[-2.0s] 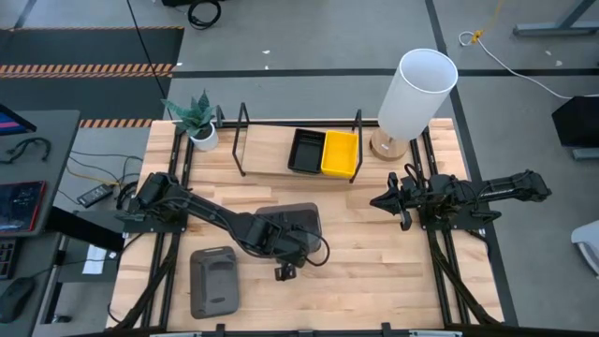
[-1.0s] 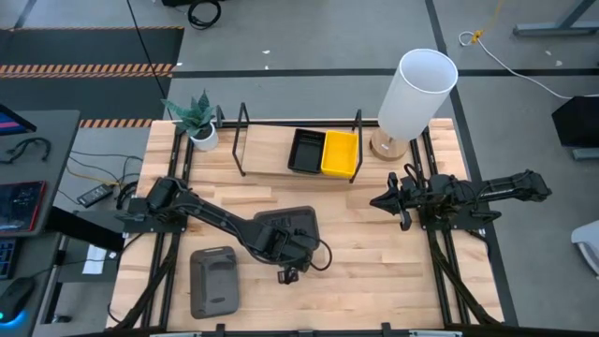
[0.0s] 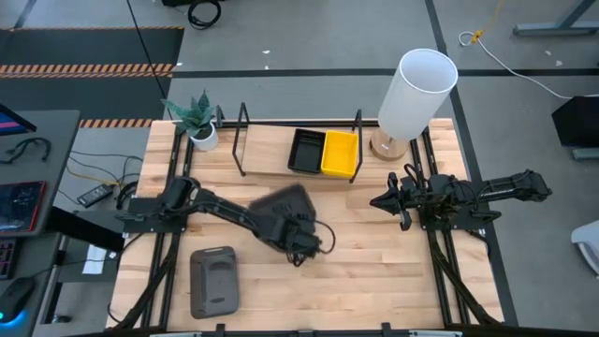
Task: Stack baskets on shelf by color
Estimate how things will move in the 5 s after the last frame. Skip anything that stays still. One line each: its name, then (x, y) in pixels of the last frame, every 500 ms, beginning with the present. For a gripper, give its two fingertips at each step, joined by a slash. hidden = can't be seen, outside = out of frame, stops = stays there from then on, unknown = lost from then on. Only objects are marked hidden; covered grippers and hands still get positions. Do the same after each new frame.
gray plastic basket: (283, 213) (272, 197) stops
robot's left gripper: (294, 223)/(296, 231) (287, 213)/(289, 220) (274, 215)/(278, 225) (249, 228)/(252, 234) (220, 230)/(221, 231) (217, 246)/(221, 253) (218, 240)/(220, 250) (252, 253)/(250, 262) (221, 242)/(225, 248) (204, 246)/(214, 253) (206, 261)/(214, 266)

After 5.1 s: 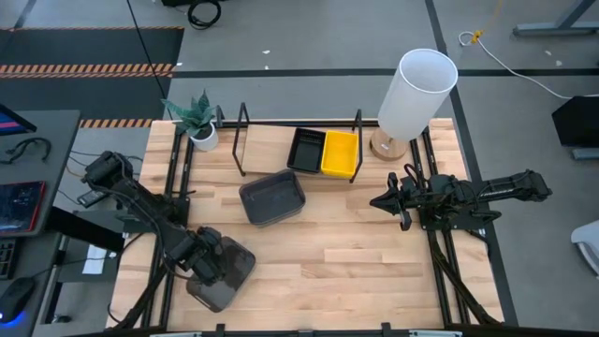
gray plastic basket: (272, 198) (272, 198) (272, 198) (272, 198) (271, 200) (269, 202) (269, 201) (268, 201) (265, 198) (263, 186) (258, 153)
gray plastic basket: (221, 274) (243, 256) (267, 215) (268, 193) (268, 198) (268, 200) (269, 200) (268, 200) (264, 197) (263, 184) (258, 151)
robot's left gripper: (208, 262)/(212, 264) (230, 250)/(230, 251) (263, 187)/(263, 187) (263, 169)/(263, 169) (260, 182)/(260, 184) (255, 183)/(257, 192) (249, 210)/(245, 220) (248, 211)/(241, 223) (248, 230)/(248, 231) (262, 219)/(262, 220) (266, 176)/(266, 177)

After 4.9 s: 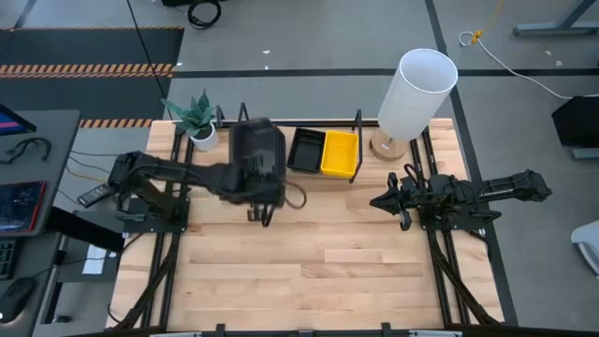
gray plastic basket: (257, 155) (260, 143) stops
gray plastic basket: (257, 154) (260, 141) stops
robot's left gripper: (265, 184)/(265, 185) (267, 170)/(267, 171) (262, 162)/(262, 165) (262, 160)/(263, 170) (265, 159)/(266, 170) (302, 156)/(303, 167) (308, 167)/(307, 177) (306, 167)/(307, 177) (302, 170)/(305, 179) stops

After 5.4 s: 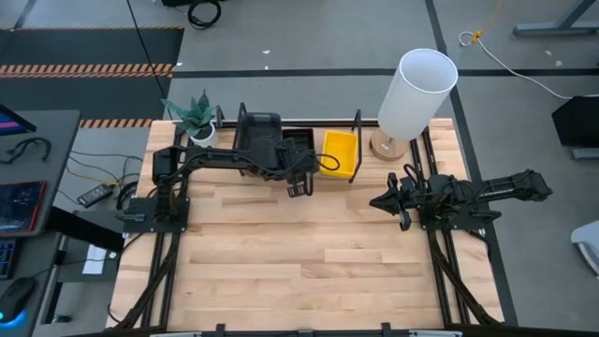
robot's left gripper: (299, 163)/(301, 171) (305, 171)/(306, 178) (282, 189)/(283, 193) (254, 185)/(254, 185) (233, 174)/(233, 174) (235, 184)/(235, 184) stops

